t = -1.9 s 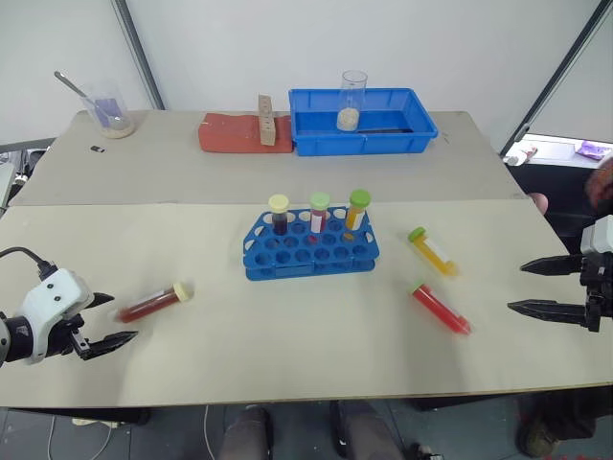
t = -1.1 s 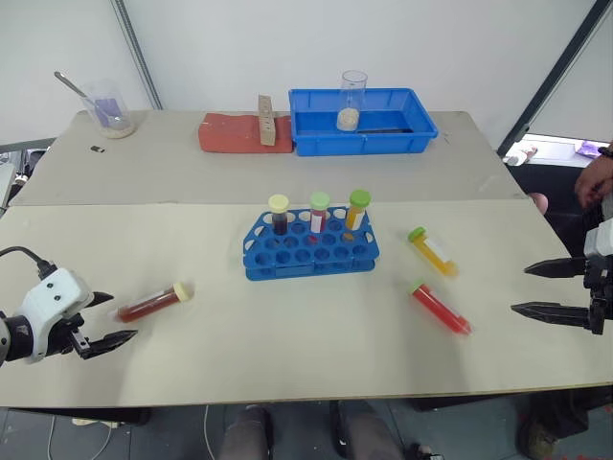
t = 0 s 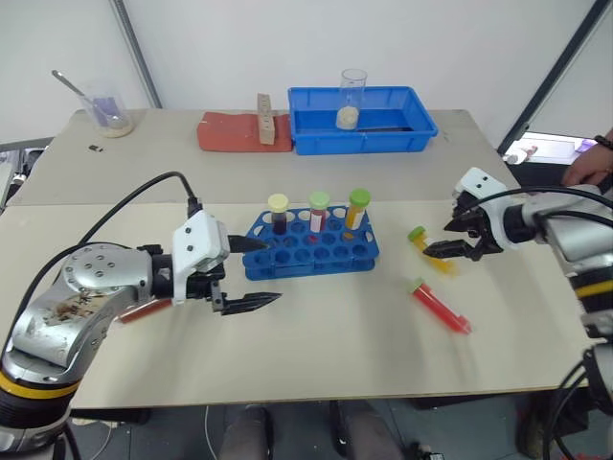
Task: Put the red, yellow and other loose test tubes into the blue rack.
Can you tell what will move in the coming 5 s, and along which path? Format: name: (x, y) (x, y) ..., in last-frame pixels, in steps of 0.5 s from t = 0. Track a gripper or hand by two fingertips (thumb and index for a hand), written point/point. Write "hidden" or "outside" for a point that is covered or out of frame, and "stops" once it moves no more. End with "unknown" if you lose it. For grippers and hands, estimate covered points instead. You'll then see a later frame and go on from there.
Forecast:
yellow test tube with green cap: (433, 252) (433, 252) (427, 246) (397, 234) (370, 226) (361, 225) (365, 227) (368, 234) (370, 239) stops
red test tube with pale green cap: (441, 308) (441, 308) (441, 308) (441, 308) (441, 308) hidden (441, 308) (441, 308) (440, 308) (440, 310) (411, 293)
left gripper: (271, 245)/(283, 294) (297, 243)/(309, 293) (298, 246)/(313, 295) (286, 239)/(303, 285) (279, 234)/(297, 278) (282, 234)/(300, 278) (285, 235)/(304, 277) (287, 237)/(306, 280) (296, 252)/(310, 299) (313, 272)/(325, 324) (302, 265)/(315, 315)
right gripper: (443, 228)/(422, 252) (423, 217)/(420, 254) (414, 217)/(412, 248) (392, 213)/(382, 232) (372, 211)/(356, 220) (364, 211)/(347, 218) (370, 215)/(352, 218) (403, 228)/(379, 237) (430, 258)/(406, 278) (424, 286)/(416, 310) (401, 272)/(389, 292)
human hand: (583, 186)/(563, 190) (606, 210)/(598, 218) (585, 182)/(574, 191) (583, 178)/(572, 186) (587, 183)/(576, 191) (597, 195)/(587, 202) (586, 185)/(575, 192) (585, 183)/(573, 191) (578, 179)/(567, 189) outside (580, 173)/(570, 182)

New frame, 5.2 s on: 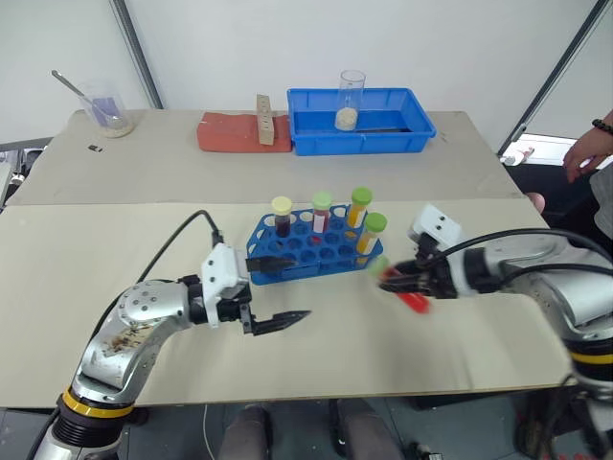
red test tube with pale green cap: (399, 286) (330, 220) (330, 228) (332, 239) (330, 245) (329, 246) (338, 246) stops
brown test tube with cream cap: hidden hidden hidden hidden (151, 304) (153, 303) (159, 300) (157, 300) (220, 253) (280, 216) (305, 230)
left gripper: (297, 263)/(311, 311) (259, 244)/(279, 287) (259, 240)/(279, 282) (260, 237)/(280, 279) (226, 236)/(245, 279) (163, 265)/(171, 306) (171, 279)/(180, 317) (171, 281)/(176, 316) (231, 237)/(237, 263) (287, 203)/(294, 219) (308, 218)/(317, 231)
right gripper: (392, 266)/(378, 285) (337, 199)/(314, 207) (339, 207)/(314, 216) (343, 217)/(314, 230) (342, 240)/(317, 259) (323, 276)/(316, 315) (319, 291)/(314, 331) (321, 296)/(317, 337) (341, 287)/(335, 327) (362, 279)/(353, 318) (373, 282)/(362, 319)
human hand: (580, 173)/(570, 182) (611, 223)/(608, 230) (611, 223)/(606, 229) (611, 227)/(607, 233) (601, 207)/(591, 214) (574, 173)/(562, 183) outside (600, 190)/(590, 199) outside outside (597, 194)/(588, 202)

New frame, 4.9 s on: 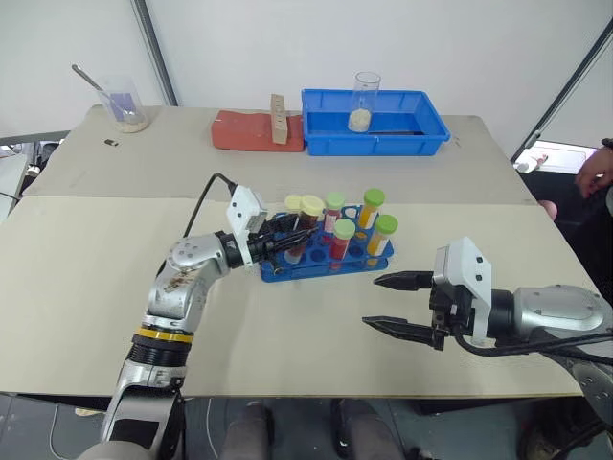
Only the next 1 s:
right gripper: (373, 281)/(361, 318) (376, 286)/(364, 322) (386, 259)/(367, 291)
human hand: (594, 189)/(583, 197) (611, 216)/(605, 222) outside

